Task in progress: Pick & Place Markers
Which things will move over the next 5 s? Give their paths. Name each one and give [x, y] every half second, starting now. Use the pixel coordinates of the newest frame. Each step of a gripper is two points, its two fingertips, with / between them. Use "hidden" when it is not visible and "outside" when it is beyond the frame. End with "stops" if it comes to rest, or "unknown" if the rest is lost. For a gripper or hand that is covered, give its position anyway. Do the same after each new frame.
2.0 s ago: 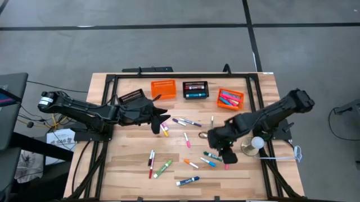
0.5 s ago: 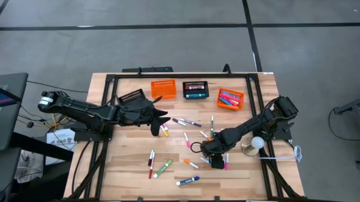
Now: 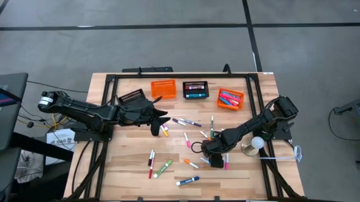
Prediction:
dark green dry-erase marker: hidden hidden hidden [212, 151] [207, 144] [204, 119] [206, 94] hidden hidden hidden hidden
robot's left gripper: [168, 113]/[171, 118] [168, 113]/[171, 118] [168, 113]/[171, 118] [168, 113]/[170, 118] [168, 114]/[170, 119] [165, 117]/[167, 122] [164, 114]/[167, 119] [164, 112]/[166, 117] [160, 108]/[162, 113] [156, 107]/[158, 113] [156, 107]/[158, 113]
robot's right gripper: [213, 157]/[214, 149] [214, 157]/[214, 150] [214, 154]/[214, 151] [210, 147]/[210, 145] [206, 145]/[205, 144] [201, 124]/[201, 122] [204, 95]/[205, 94] [196, 90]/[196, 89] [196, 93]/[196, 91] stops

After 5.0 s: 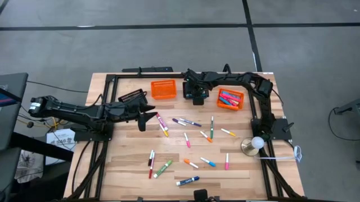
robot's left gripper: [156, 107]/[158, 113] [156, 107]/[158, 113] [156, 107]/[158, 113] [156, 107]/[158, 112] [156, 107]/[158, 112] [156, 107]/[158, 112] [157, 106]/[158, 111] [159, 109]/[160, 114] [172, 119]/[173, 124] [174, 117]/[177, 119] [175, 117]/[178, 118]
robot's right gripper: [194, 93]/[194, 91] [193, 93]/[193, 90] [193, 91]/[193, 87] [189, 92]/[189, 88] [194, 92]/[194, 89] [203, 93]/[203, 90] [213, 102]/[213, 100] [215, 106]/[215, 104] [215, 107]/[215, 106] stops

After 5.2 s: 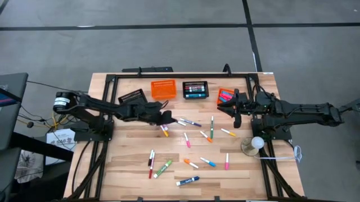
robot's left gripper: [172, 122]/[176, 121] [166, 121]/[170, 118] [162, 122]/[166, 119] [160, 123]/[165, 120] [159, 123]/[164, 119] [158, 121]/[163, 118] [158, 119]/[163, 116] [158, 118]/[163, 115] [158, 122]/[163, 118] [157, 124]/[162, 121] [157, 122]/[159, 121]

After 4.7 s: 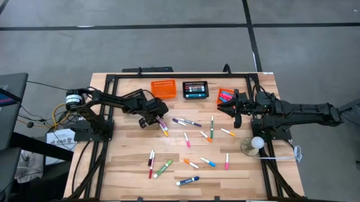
pink dry-erase marker: [162, 122] [160, 122] [160, 121] [160, 119] [162, 116] [169, 111] [175, 105] [183, 101] [191, 97] [193, 82] [195, 85]
white marker with yellow cap: [164, 130] [155, 135] stops
robot's left gripper: [157, 123]/[161, 120] [157, 122]/[159, 121] [156, 120]/[158, 119] [156, 118]/[158, 116] [159, 117]/[161, 116] [167, 117]/[168, 116] [177, 103]/[178, 103] [178, 99]/[179, 100] [192, 92]/[193, 93] [195, 80]/[196, 81] [199, 82]/[200, 84]

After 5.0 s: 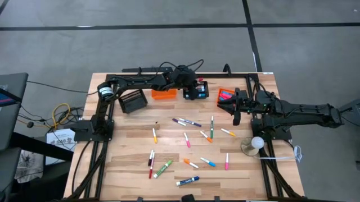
robot's left gripper: [199, 82]/[200, 84] [199, 86]/[200, 88] [197, 88]/[197, 90] [197, 88]/[198, 91] [197, 88]/[198, 91] [196, 84]/[198, 90] [190, 85]/[193, 91] [182, 112]/[186, 116] [182, 122]/[185, 127] [182, 129]/[185, 132] [177, 149]/[180, 152]

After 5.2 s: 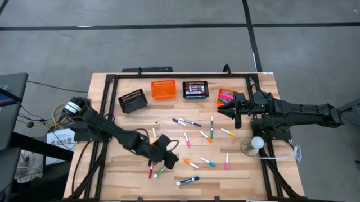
light green dry-erase marker: [163, 169] [163, 169] [163, 169] [163, 169] [163, 169] [162, 168] [162, 168] [161, 168] [161, 168] [161, 167] [168, 156]
robot's left gripper: [175, 156]/[179, 160] [176, 157]/[180, 160] [168, 160]/[173, 162] [165, 167]/[170, 170] [163, 169]/[168, 172] [159, 165]/[165, 169] [160, 163]/[165, 167] [161, 163]/[166, 166] [161, 163]/[167, 166] [161, 163]/[165, 166] [164, 160]/[166, 161]

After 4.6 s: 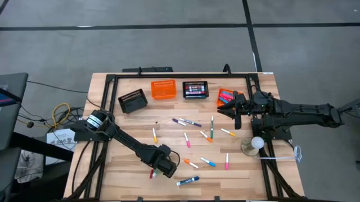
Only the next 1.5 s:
light green dry-erase marker: [161, 167] [170, 154] [178, 140] [187, 126]
robot's left gripper: [161, 163]/[164, 165] [165, 159]/[166, 160] [173, 143]/[174, 144] [188, 123]/[190, 125]

